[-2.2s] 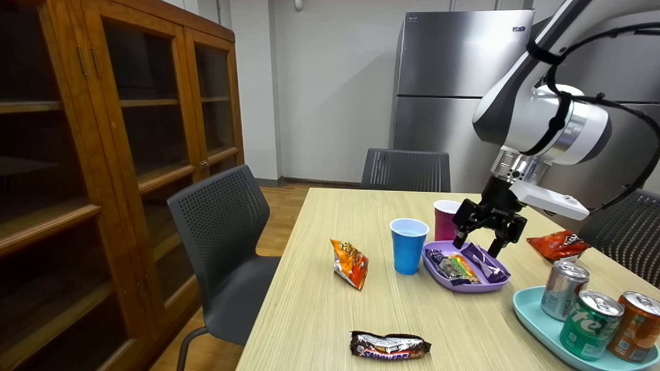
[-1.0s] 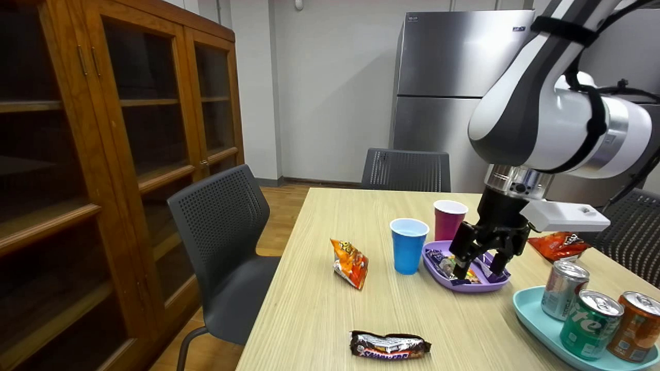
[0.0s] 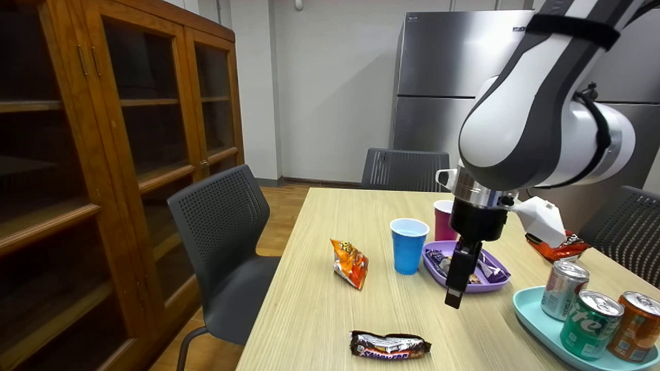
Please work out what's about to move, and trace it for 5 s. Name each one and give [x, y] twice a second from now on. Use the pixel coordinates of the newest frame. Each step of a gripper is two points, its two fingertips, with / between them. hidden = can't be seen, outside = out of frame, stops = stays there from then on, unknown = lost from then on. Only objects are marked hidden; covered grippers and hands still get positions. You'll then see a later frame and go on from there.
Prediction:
Snickers candy bar: [390, 346] [390, 346] [390, 346] [390, 346] [390, 346] [390, 346] [390, 346] [388, 344] [388, 337] [404, 316] [427, 295]
gripper: [460, 278]/[453, 304] [447, 282]/[443, 310] [446, 282]/[443, 311] [430, 286]/[435, 320] [405, 289]/[412, 325] [391, 303]/[400, 342] [391, 316]/[401, 358] [391, 323]/[398, 355] [393, 333]/[396, 345] [407, 318]/[409, 327] [442, 294]/[441, 301]

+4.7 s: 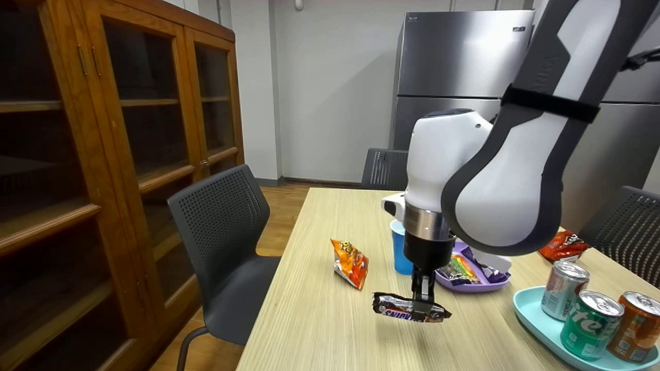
Snickers candy bar: [411, 308] [435, 288] [459, 267] [480, 249] [476, 251] [472, 254] [471, 258] [473, 263] stops
gripper: [416, 308]/[417, 317] [454, 288]/[452, 295] [477, 269]/[473, 273] [486, 251]/[481, 254] [476, 251]/[470, 252] [473, 258]/[467, 258] [473, 260]/[467, 260] [479, 252]/[458, 254] [481, 241]/[454, 244] [504, 245]/[475, 250] [532, 256]/[500, 263]

